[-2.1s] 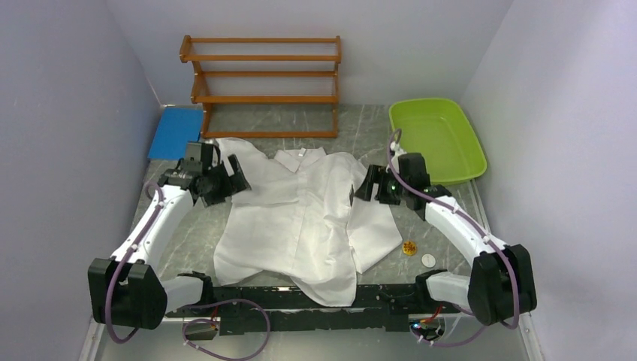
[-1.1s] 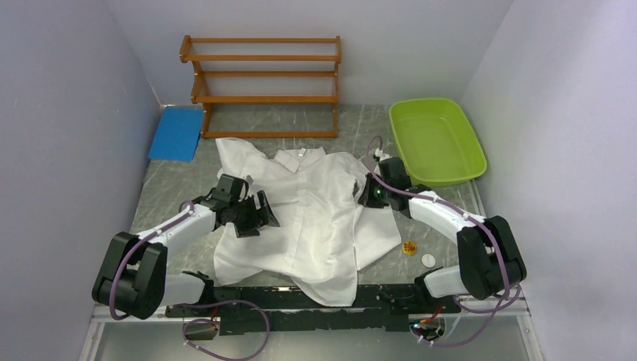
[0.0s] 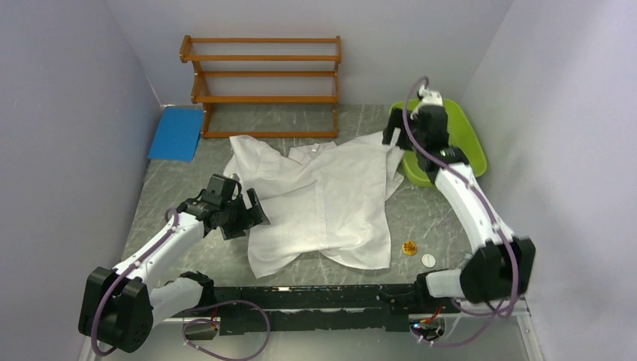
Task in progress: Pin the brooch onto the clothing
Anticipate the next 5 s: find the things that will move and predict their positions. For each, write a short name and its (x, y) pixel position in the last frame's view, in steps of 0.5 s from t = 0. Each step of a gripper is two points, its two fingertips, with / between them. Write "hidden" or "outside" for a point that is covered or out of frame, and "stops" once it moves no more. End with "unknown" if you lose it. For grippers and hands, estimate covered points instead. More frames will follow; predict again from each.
white collared shirt: (315, 201) (317, 200) (317, 200) (317, 197) (317, 194) (316, 200) (315, 218) (315, 224) (315, 224) (315, 225) (315, 230)
robot's left gripper: (245, 233)/(268, 222) (241, 262)/(261, 245) (253, 270)/(268, 256) (264, 256)/(264, 256) (259, 223)/(260, 223) (241, 233)/(241, 233) (206, 252)/(234, 240) (247, 205)/(271, 195) (285, 207)/(294, 205) (291, 241)/(296, 241) (279, 258)/(288, 257)
robot's right gripper: (386, 131)/(412, 136) (376, 209)/(393, 218) (383, 240)/(394, 250) (378, 254)/(378, 254) (396, 213)/(397, 213) (404, 219)/(404, 219) (396, 225)/(415, 236) (377, 211)/(394, 220) (341, 218)/(359, 216) (337, 244)/(355, 239) (339, 267)/(361, 263)

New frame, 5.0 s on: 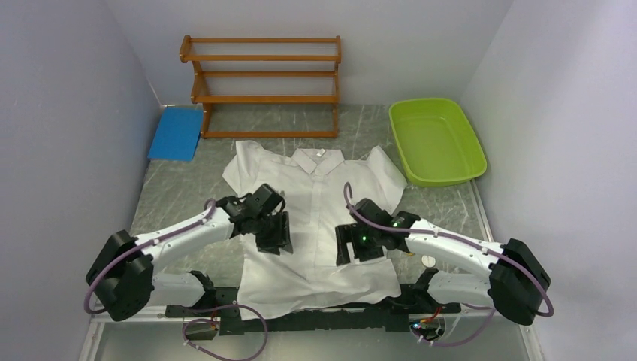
robot's left gripper: (279, 253)/(292, 251) (287, 190)/(302, 185) (288, 157)/(305, 155) (292, 162)/(302, 161) (291, 150)/(291, 150) (263, 137)/(284, 132) (226, 175)/(247, 166) (224, 218)/(233, 209) (235, 216)/(239, 210) (231, 219)/(236, 211) (240, 213)/(241, 211)
robot's right gripper: (337, 262)/(359, 258) (334, 188)/(354, 190) (335, 150)/(353, 151) (336, 158)/(342, 158) (334, 142)/(334, 142) (328, 123)/(346, 124) (336, 180)/(354, 181) (329, 211)/(347, 211) stops

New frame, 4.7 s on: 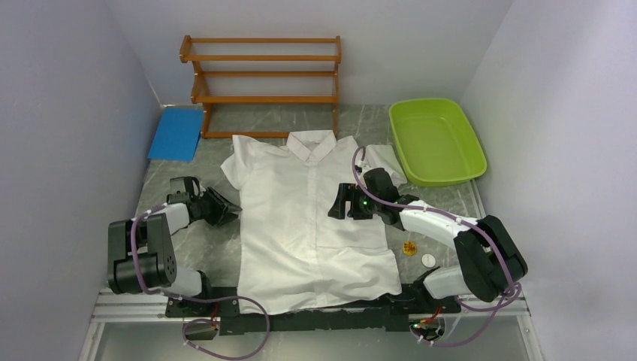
robot's left gripper: (236, 216)/(240, 209) (236, 213)/(236, 213) (222, 201)/(230, 191) (225, 177)/(233, 167) (219, 146)/(219, 146) (203, 139)/(207, 137) (194, 182)/(215, 170) (224, 211)/(230, 203) (226, 198)/(230, 192) (219, 188)/(219, 188) (169, 157)/(169, 157)

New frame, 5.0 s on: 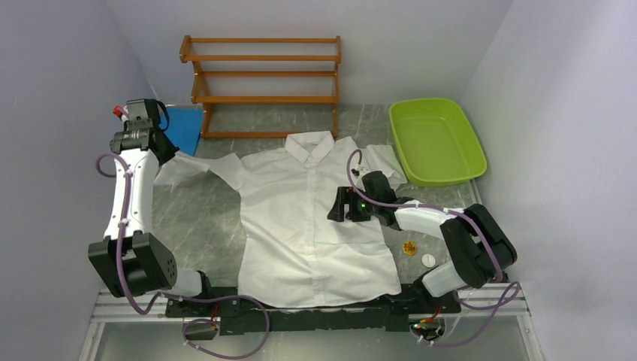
robot's left gripper: (165, 160)/(165, 160) (136, 178)/(166, 166) (217, 182)/(246, 178) (256, 184)/(280, 181) (275, 164)/(276, 164) (263, 150)/(263, 150) (260, 148)/(261, 148) (245, 163)/(265, 161) (278, 196)/(299, 196) (271, 234)/(292, 233) (261, 259)/(265, 259)
robot's right gripper: (328, 217)/(345, 216) (330, 219)/(348, 219) (354, 199)/(372, 202) (360, 198)/(379, 202) (343, 185)/(362, 187) (340, 175)/(359, 177) (335, 166)/(355, 167) (341, 178)/(361, 179) (374, 183)/(394, 189) (384, 203)/(402, 214) (378, 219)/(392, 228)

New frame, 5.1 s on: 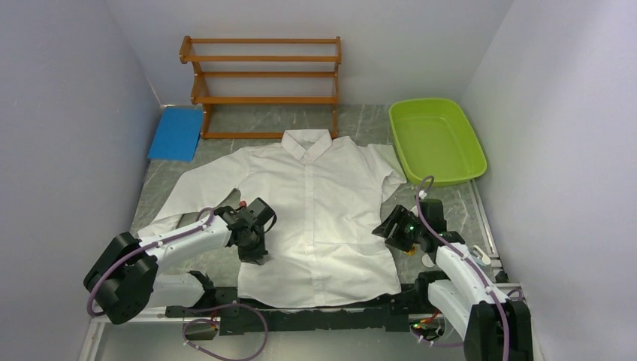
robot's left gripper: (261, 262)/(261, 262) (255, 272)/(255, 272) (253, 263)/(259, 261) (275, 237)/(299, 234) (301, 226)/(323, 226) (349, 215)/(368, 218) (380, 234)/(393, 236) (393, 243)/(402, 243) (398, 245)/(404, 244) (399, 243)/(406, 242) (403, 241)/(408, 240)
robot's right gripper: (374, 231)/(386, 240) (372, 258)/(372, 258) (369, 249)/(381, 256) (373, 226)/(389, 235) (399, 216)/(415, 231) (414, 231)/(422, 247) (415, 236)/(420, 249) stops

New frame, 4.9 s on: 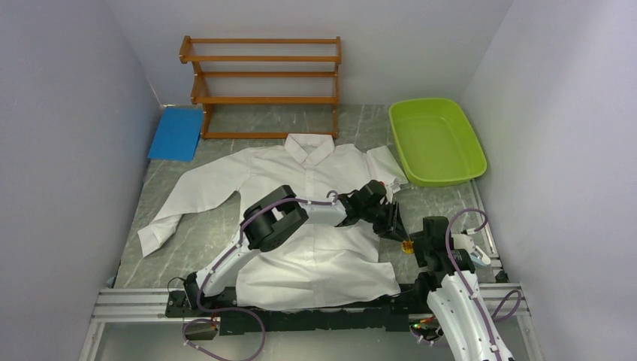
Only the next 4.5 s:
round orange brooch: (408, 246) (409, 247) (397, 240) (344, 222) (304, 214) (308, 215) (318, 211) (329, 205) (329, 209) (313, 207)
robot's left gripper: (402, 241)/(408, 240) (406, 245)/(407, 245) (395, 236)/(395, 236) (344, 203)/(344, 203) (299, 211)/(299, 211) (307, 212)/(308, 212) (312, 211)/(312, 211) (296, 211)/(313, 210) (277, 213)/(295, 205) (261, 211)/(279, 200)
robot's right gripper: (414, 238)/(419, 252) (414, 237)/(419, 251) (414, 216)/(422, 233) (380, 187)/(396, 197) (327, 216)/(335, 216) (314, 219)/(315, 218) (312, 216)/(312, 215) (319, 213)/(319, 212) (335, 206)/(336, 205) (307, 213)/(308, 213)

